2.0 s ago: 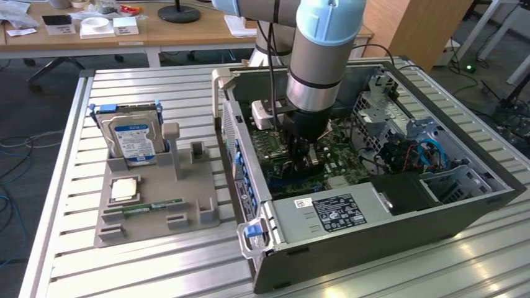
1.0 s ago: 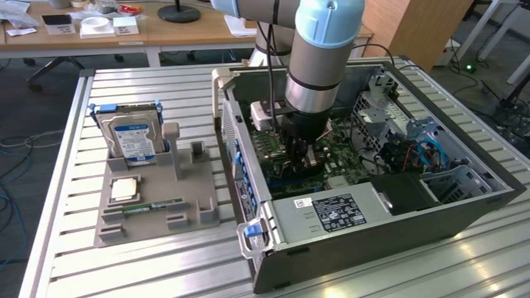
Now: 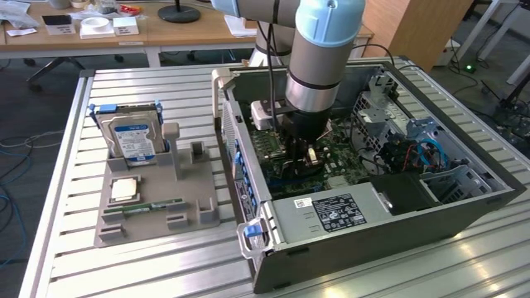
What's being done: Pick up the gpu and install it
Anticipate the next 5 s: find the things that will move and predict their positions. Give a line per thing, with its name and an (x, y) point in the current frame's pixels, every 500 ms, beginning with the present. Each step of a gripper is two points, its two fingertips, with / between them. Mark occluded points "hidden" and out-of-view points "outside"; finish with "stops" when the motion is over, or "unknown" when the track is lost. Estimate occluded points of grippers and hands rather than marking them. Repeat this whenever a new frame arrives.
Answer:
gripper: (289, 163)/(295, 177) (290, 160)/(296, 174) (291, 155)/(298, 169) (293, 149)/(299, 163) (294, 143)/(301, 157) (296, 138)/(303, 152) (296, 137)/(303, 151) stops

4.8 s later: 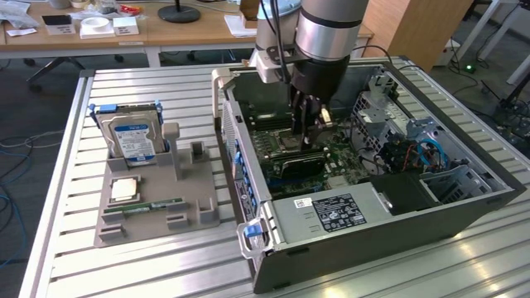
gripper: (297, 134)/(304, 148) (298, 130)/(305, 144) (298, 129)/(305, 143) (298, 129)/(305, 143) (298, 129)/(305, 143) (300, 134)/(303, 139) stops

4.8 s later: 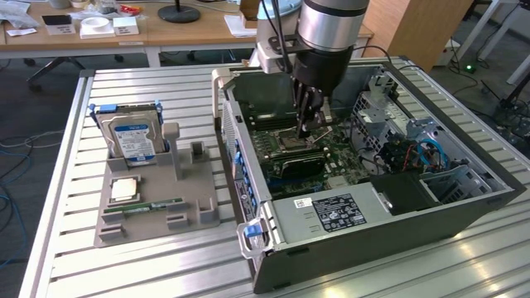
gripper: (301, 136)/(302, 137) (301, 137)/(301, 137) (301, 139)/(301, 139) (299, 141)/(299, 141) (298, 144)/(298, 144) (298, 145)/(298, 145) (298, 146)/(298, 146) (299, 146)/(299, 146) (299, 147)/(299, 147) (298, 150)/(299, 150) (298, 152)/(298, 152)

